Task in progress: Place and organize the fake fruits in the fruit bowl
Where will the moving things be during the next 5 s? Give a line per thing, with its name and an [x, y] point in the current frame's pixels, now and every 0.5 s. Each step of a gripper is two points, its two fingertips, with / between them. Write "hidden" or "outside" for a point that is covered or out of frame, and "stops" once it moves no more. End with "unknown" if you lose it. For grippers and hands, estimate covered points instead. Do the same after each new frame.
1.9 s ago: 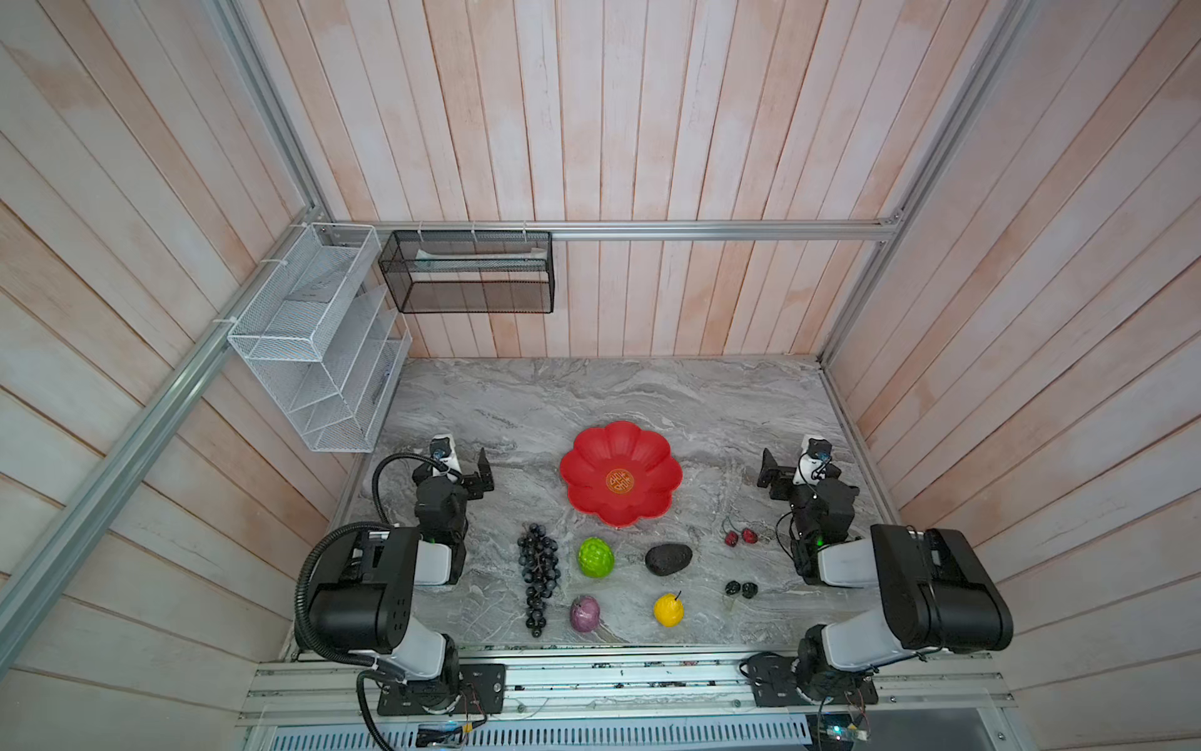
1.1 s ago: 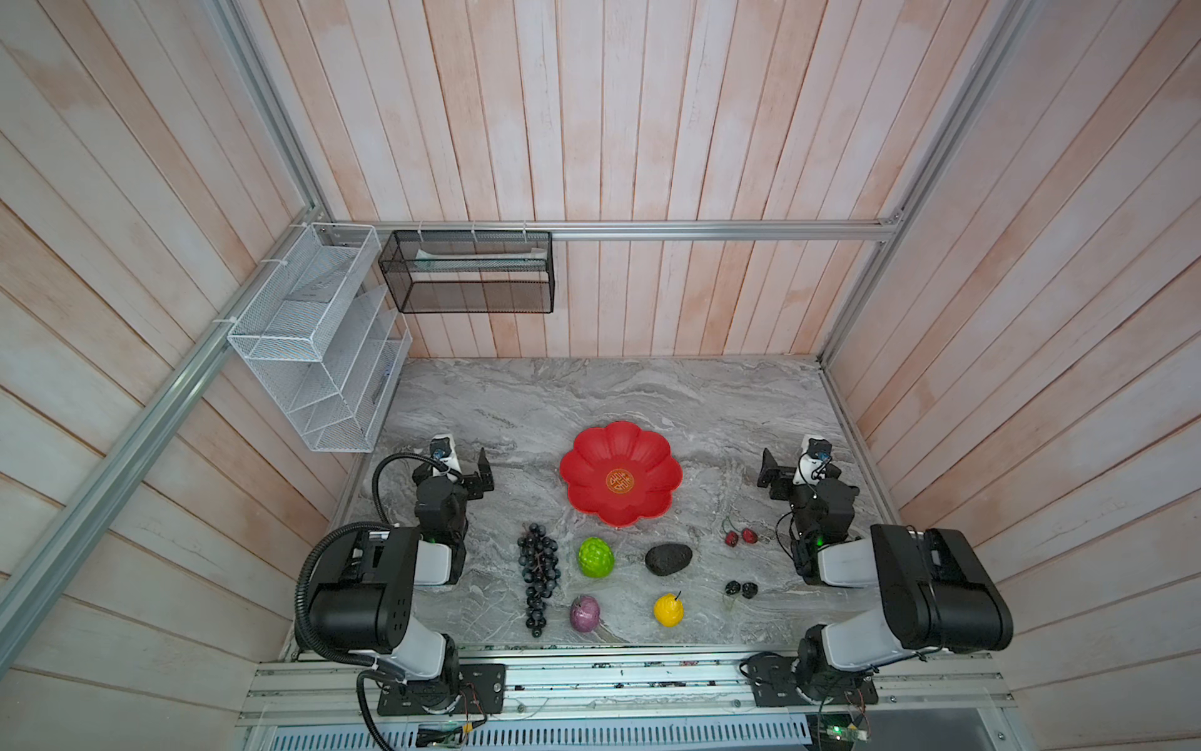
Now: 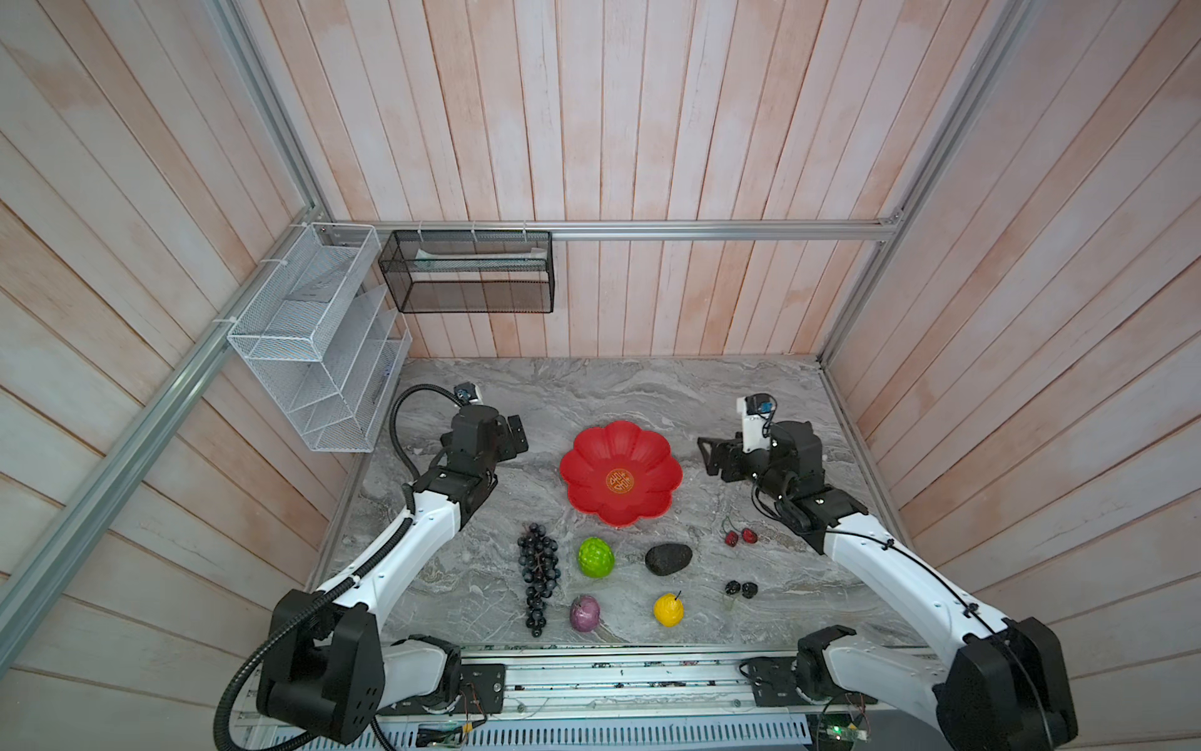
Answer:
dark avocado: [668, 558] [668, 558] [668, 558] [668, 558] [668, 559] [676, 548] [659, 488] [640, 461] [629, 454] stops
robot's left gripper: [467, 433]/[513, 421] [465, 440]/[510, 423] [463, 440]/[508, 422] [460, 441]/[504, 421] [460, 442]/[504, 421] [460, 443]/[503, 422] [462, 454]/[506, 434] [466, 458]/[510, 438] [466, 465]/[510, 445] [470, 469]/[514, 448] [521, 488]/[564, 477]
robot's right gripper: [699, 441]/[734, 436] [649, 547]/[682, 526] [641, 563]/[671, 538] [641, 568]/[671, 546] [651, 571]/[673, 556] [660, 554]/[681, 542] [645, 475]/[667, 466] [622, 467]/[640, 458] [613, 460]/[630, 450] [608, 460]/[632, 449] [609, 432]/[638, 418]

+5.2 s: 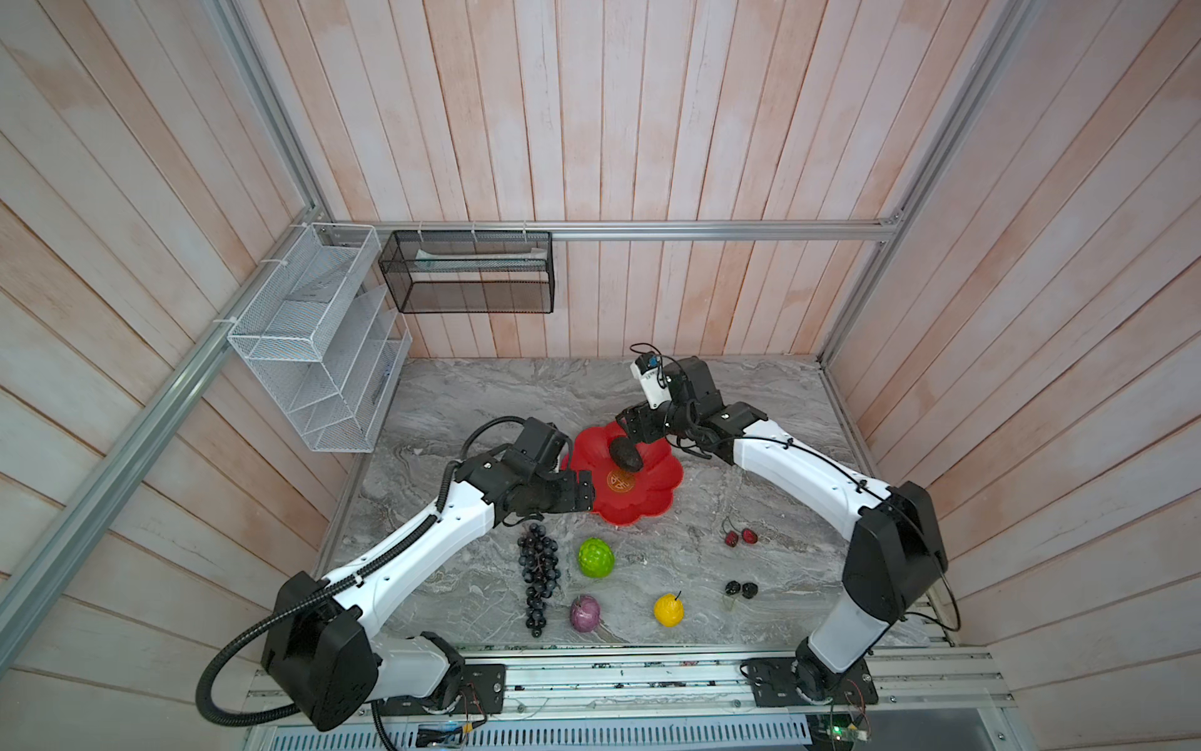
bumpy green fruit: [595, 556] [595, 556] [596, 557] [597, 551] [600, 507] [602, 471] stops
robot's left gripper: [549, 499]/[594, 496] [574, 543]/[620, 554] [579, 550]/[621, 561] [583, 557]/[614, 565] [588, 503]/[619, 507] [590, 471]/[618, 473] [592, 468]/[619, 471] [589, 465]/[623, 469] [575, 458]/[614, 462] [555, 465]/[595, 462] [549, 460]/[590, 456]
robot's right gripper: [616, 420]/[647, 406] [648, 441]/[680, 433] [647, 439]/[677, 432] [648, 441]/[676, 434] [653, 444]/[680, 437] [654, 445]/[682, 437] [656, 449]/[684, 441] [654, 451]/[685, 442] [652, 464]/[682, 454] [647, 578]/[680, 564] [652, 609]/[677, 597]

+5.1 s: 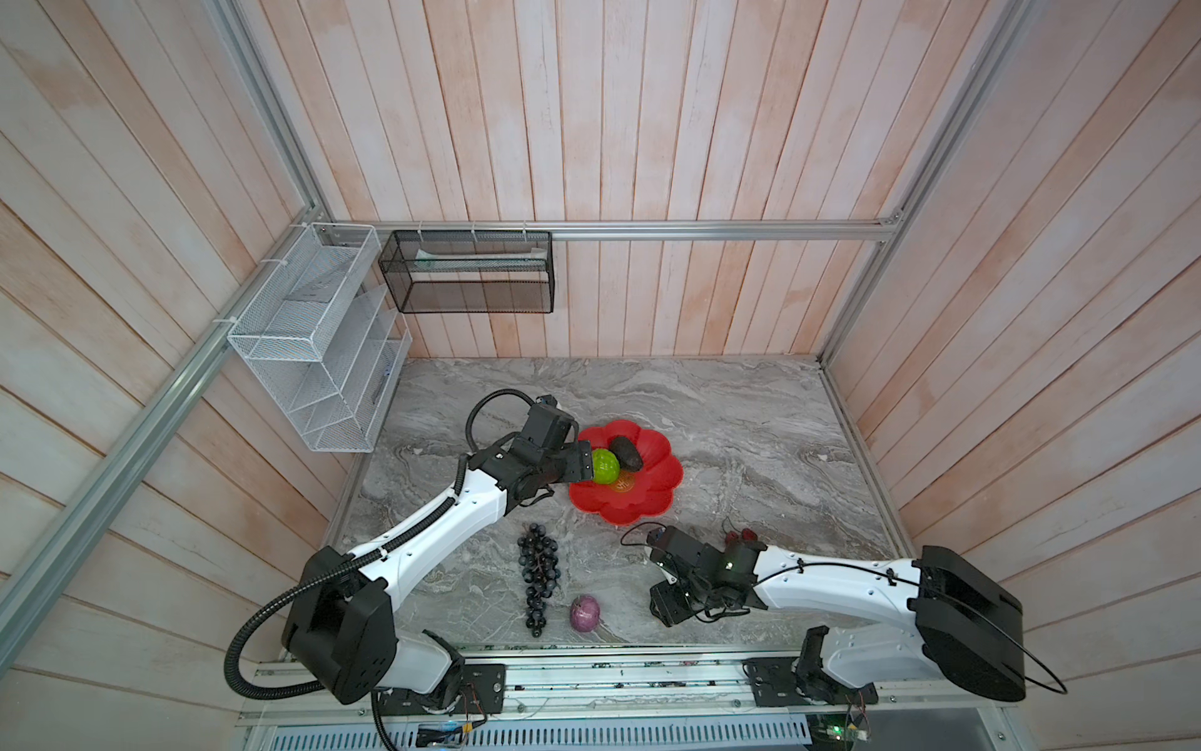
yellow pear: hidden hidden [653, 473] hidden hidden [625, 488] stops
robot's left gripper: [549, 460]/[589, 456] [549, 460]/[589, 456] [536, 475]/[577, 469] [523, 486]/[564, 478] [518, 498]/[562, 490] [552, 550]/[597, 552] [568, 614]/[615, 623] [571, 622]/[606, 628] [578, 619]/[606, 623] [584, 613]/[604, 616] [589, 559]/[609, 560]
robot's right gripper: [653, 610]/[674, 599] [651, 596]/[669, 587] [630, 469]/[648, 463] [617, 488]/[633, 481] [608, 485]/[629, 474] [611, 467]/[639, 452] [623, 466]/[653, 450] [626, 471]/[655, 456] [628, 474]/[656, 460] stops

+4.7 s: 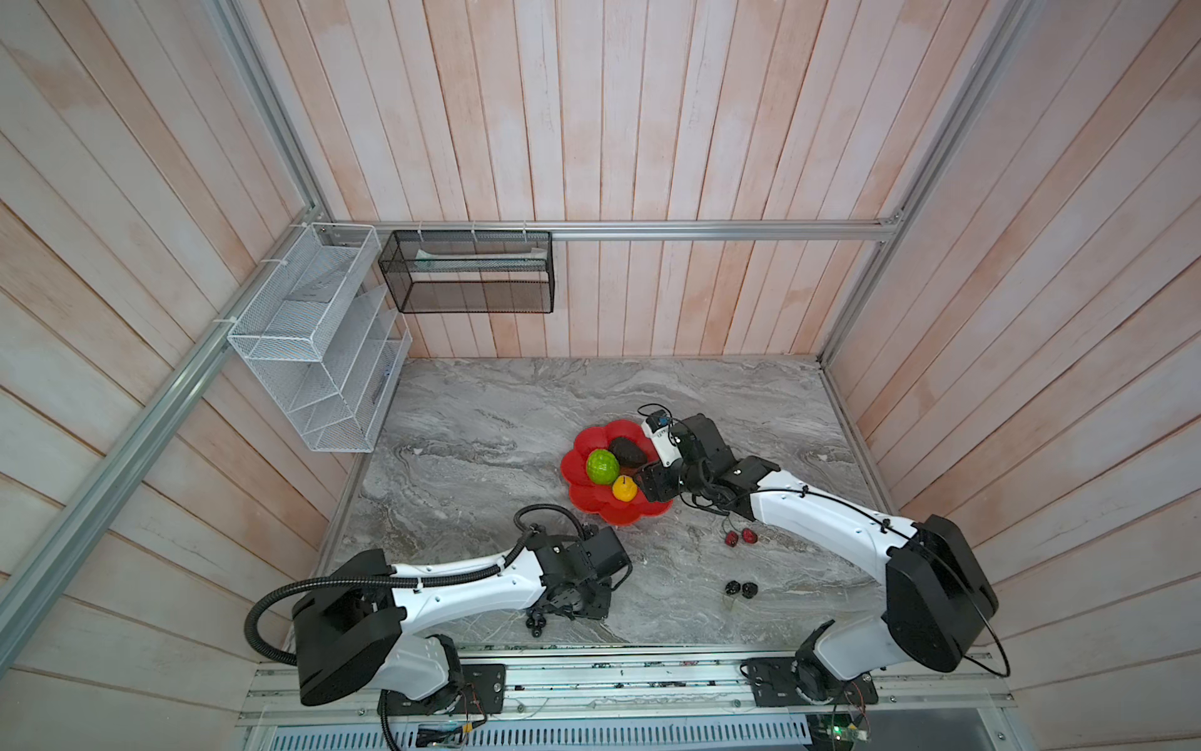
robot's left gripper: [581, 603]/[602, 606] [591, 506]/[610, 506] [593, 495]/[611, 497] [589, 497]/[617, 500] [584, 485]/[614, 488] [545, 518]/[574, 517] [515, 529]/[541, 521] [533, 526]/[548, 522] [539, 516]/[542, 515] [533, 519]/[544, 516] [517, 514]/[540, 508]
robot's right gripper: [633, 477]/[660, 464] [642, 467]/[670, 454] [663, 477]/[693, 466] [667, 480]/[697, 470] [674, 482]/[702, 474] [679, 509]/[704, 506] [651, 507]/[674, 502] [641, 511]/[663, 506] stops

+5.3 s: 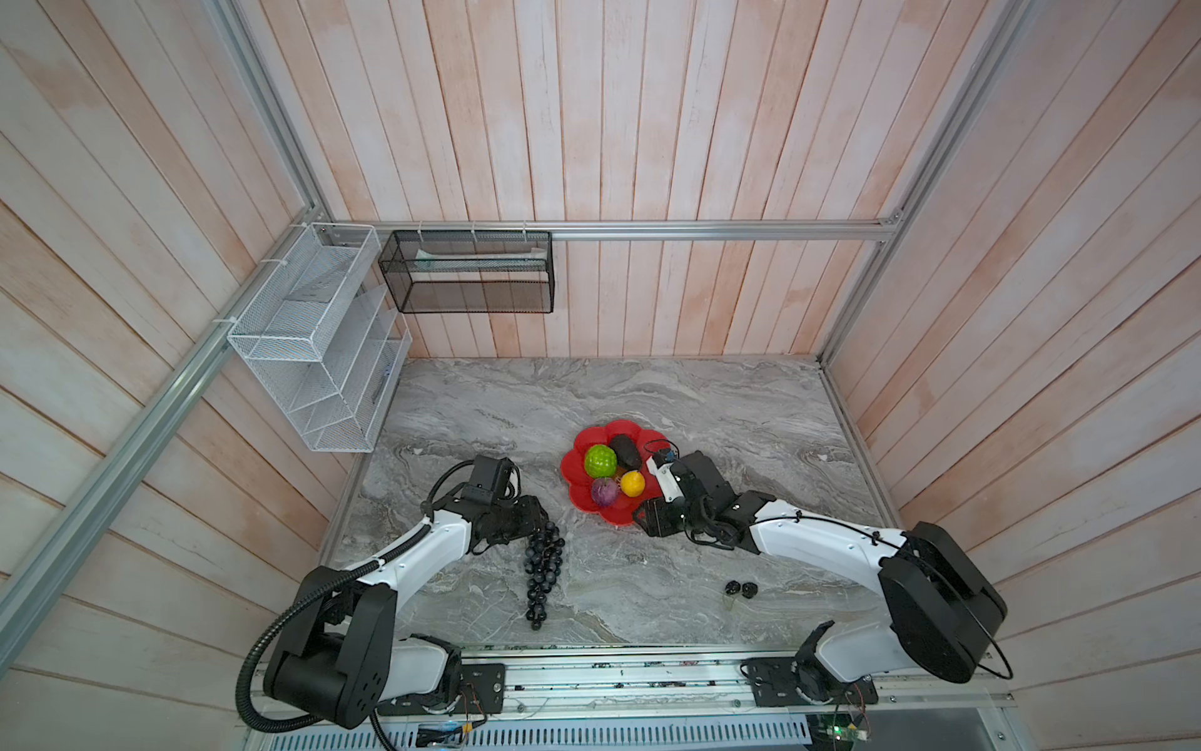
bunch of dark grapes: [542, 569] [544, 569] [544, 569] [544, 569] [544, 569] [544, 569] [545, 561] [547, 520] [575, 483] [597, 473] [617, 490]
robot's left gripper: [527, 525]/[547, 518] [536, 512]/[540, 511] [533, 510]/[539, 508] [533, 527]/[549, 522] [540, 513]/[554, 507] [547, 511]/[551, 510] [545, 511]/[546, 511] [546, 487]/[546, 486] [584, 440]/[584, 440] [603, 440]/[603, 440] [631, 459]/[631, 459]
robot's right gripper: [633, 516]/[654, 510] [631, 516]/[652, 511] [630, 515]/[651, 509] [629, 517]/[649, 510] [628, 517]/[649, 511] [628, 517]/[648, 511] [627, 517]/[647, 511] [636, 492]/[657, 485] [656, 466]/[678, 460] [665, 468]/[687, 462] [669, 473]/[691, 467]

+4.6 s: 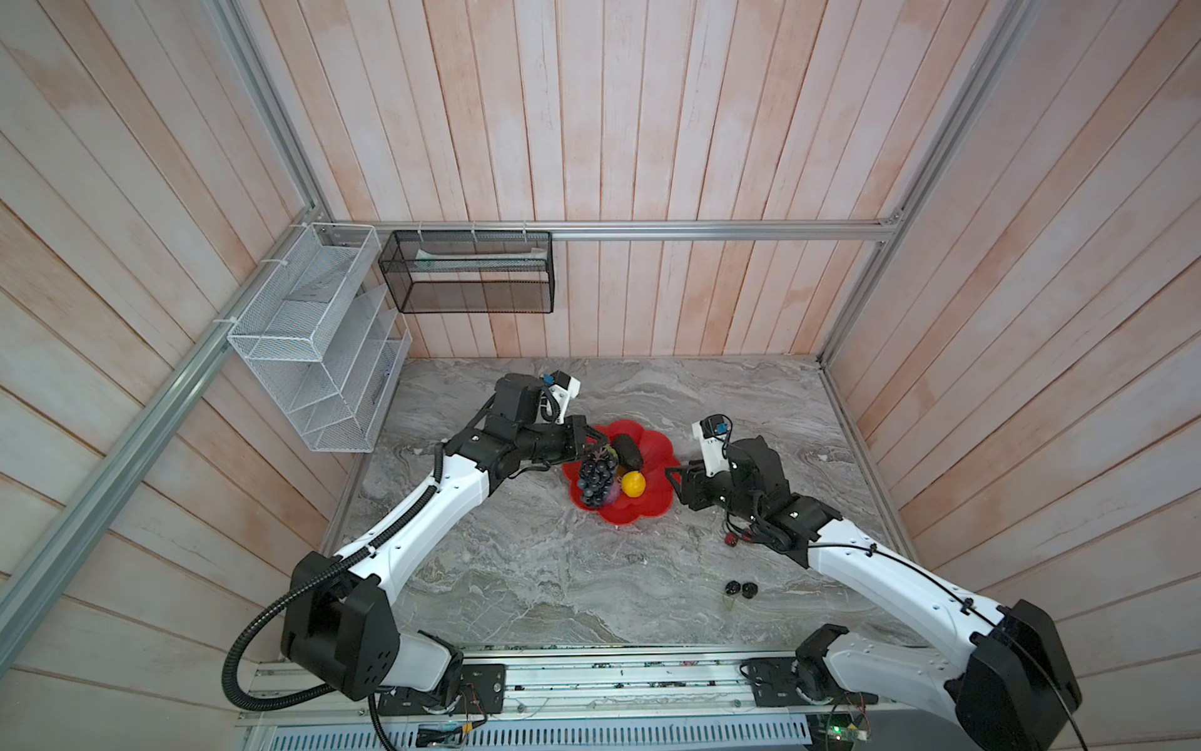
bunch of dark grapes: [599, 475] [623, 496] [632, 491] stops
pair of red cherries: [739, 535] [739, 535] [739, 535] [739, 535] [739, 535] [739, 535] [739, 535] [739, 535] [737, 535] [718, 511] [674, 469]
robot's left gripper: [607, 441]/[607, 440] [639, 464]/[639, 464] [660, 453]/[661, 453] [665, 450]/[675, 448] [657, 440]/[673, 438] [624, 476]/[640, 474] [603, 479]/[618, 476] [602, 481]/[617, 477] [602, 480]/[617, 476] [599, 483]/[614, 479] [579, 496]/[596, 490]
robot's right gripper: [666, 471]/[688, 465] [672, 472]/[694, 466] [686, 479]/[709, 473] [689, 486]/[712, 481] [700, 495]/[725, 494] [721, 518]/[748, 526] [714, 520]/[734, 523] [718, 518]/[731, 520] [723, 516]/[724, 516] [711, 499]/[712, 500] [654, 433]/[655, 433]

